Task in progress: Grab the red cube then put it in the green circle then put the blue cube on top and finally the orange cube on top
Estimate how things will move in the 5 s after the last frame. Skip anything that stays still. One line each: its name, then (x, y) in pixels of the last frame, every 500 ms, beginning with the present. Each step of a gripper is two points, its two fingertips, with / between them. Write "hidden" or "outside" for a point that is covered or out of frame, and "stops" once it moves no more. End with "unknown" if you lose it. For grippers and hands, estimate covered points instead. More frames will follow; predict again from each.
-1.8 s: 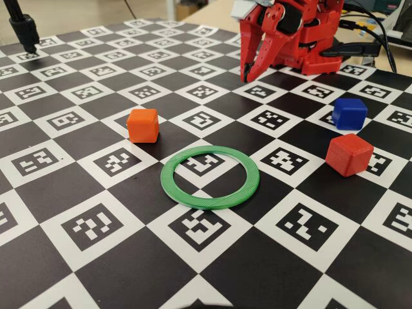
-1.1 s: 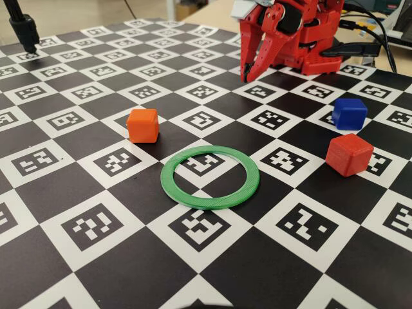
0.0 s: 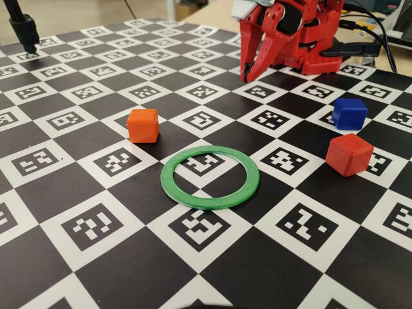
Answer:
red robot gripper: (243, 81)/(249, 82) (243, 81)/(249, 82) (246, 76)/(252, 77) (255, 63)/(260, 64) (297, 17)/(300, 18) (344, 20)/(346, 21) (360, 56)/(357, 58) (357, 89)/(382, 101) (350, 119)/(411, 145) (342, 130)/(401, 161) (334, 142)/(391, 176)

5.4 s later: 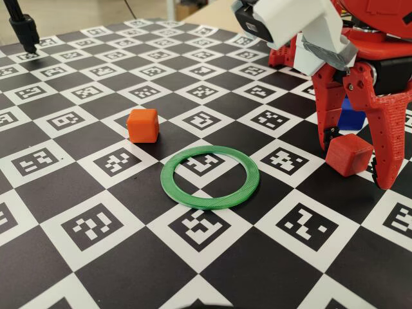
red cube: (349, 155) (344, 151) (328, 119) (309, 78) (283, 49) (230, 73) (204, 125) (206, 148) (211, 156) (213, 161) (213, 162)
red robot gripper: (327, 151)/(382, 188) (326, 150)/(360, 177) (317, 121)/(338, 142) (306, 84)/(315, 102) (286, 57)/(282, 73) (239, 77)/(215, 96) (219, 122)/(185, 148) (219, 144)/(188, 171) (225, 152)/(194, 179) (227, 157)/(197, 184) (227, 158)/(185, 188)

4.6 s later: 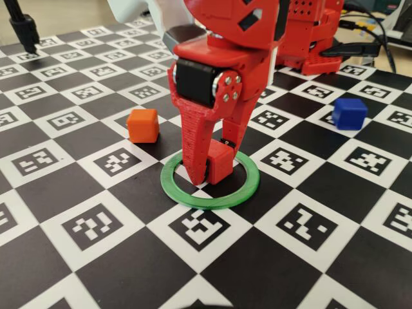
red robot gripper: (227, 158)/(198, 185) (228, 158)/(182, 189) (228, 159)/(167, 194) (252, 110)/(203, 137) (283, 49)/(252, 65) (317, 5)/(317, 8) (335, 45)/(360, 51) (344, 81)/(375, 98) (345, 93)/(376, 113) (345, 104)/(376, 128) (346, 109)/(374, 134)

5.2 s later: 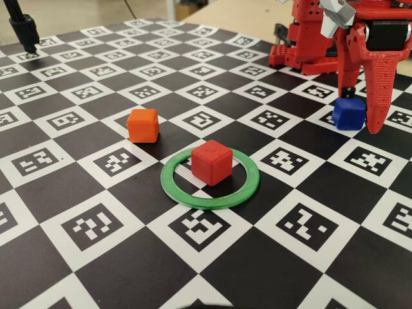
blue cube: (350, 114) (352, 117) (352, 117) (350, 109) (343, 100) (330, 84) (301, 83) (273, 82) (254, 77) (230, 78) (216, 100)
red robot gripper: (347, 109)/(373, 133) (350, 111)/(366, 129) (350, 111)/(364, 127) (348, 103)/(360, 120) (342, 94)/(353, 112) (330, 77)/(338, 94) (306, 75)/(304, 93) (281, 73)/(270, 92) (267, 66)/(247, 86) (245, 67)/(218, 86) (233, 88)/(202, 110)

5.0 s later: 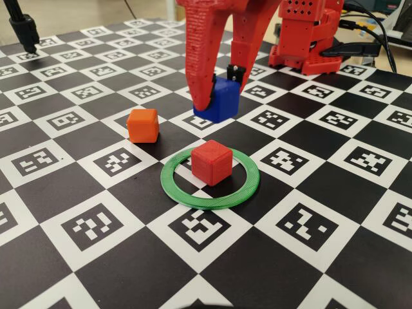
blue cube: (216, 100) (208, 114) (210, 130) (211, 136) stops
red robot gripper: (233, 88)/(202, 110) (227, 104)/(192, 123) (228, 120)/(195, 141) (229, 126)/(197, 147) (230, 128)/(187, 152) (231, 128)/(170, 150) (221, 100)/(146, 105) (194, 44)/(97, 21) (176, 43)/(80, 20) (164, 74)/(69, 55) (165, 109)/(80, 98)

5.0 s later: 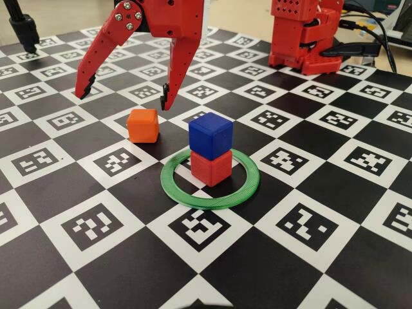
orange cube: (143, 126) (143, 126) (143, 126) (145, 126) (146, 126) (146, 106) (144, 73) (164, 21) (209, 4) (241, 14) (237, 62)
red robot gripper: (165, 109)/(80, 98) (165, 124)/(82, 115) (163, 126)/(82, 115) (163, 127)/(101, 121) (163, 127)/(120, 127) (163, 107)/(125, 109) (162, 74)/(122, 75) (184, 24)/(140, 22) (228, 0)/(187, 4) (256, 0)/(221, 15) (252, 52)/(218, 66)

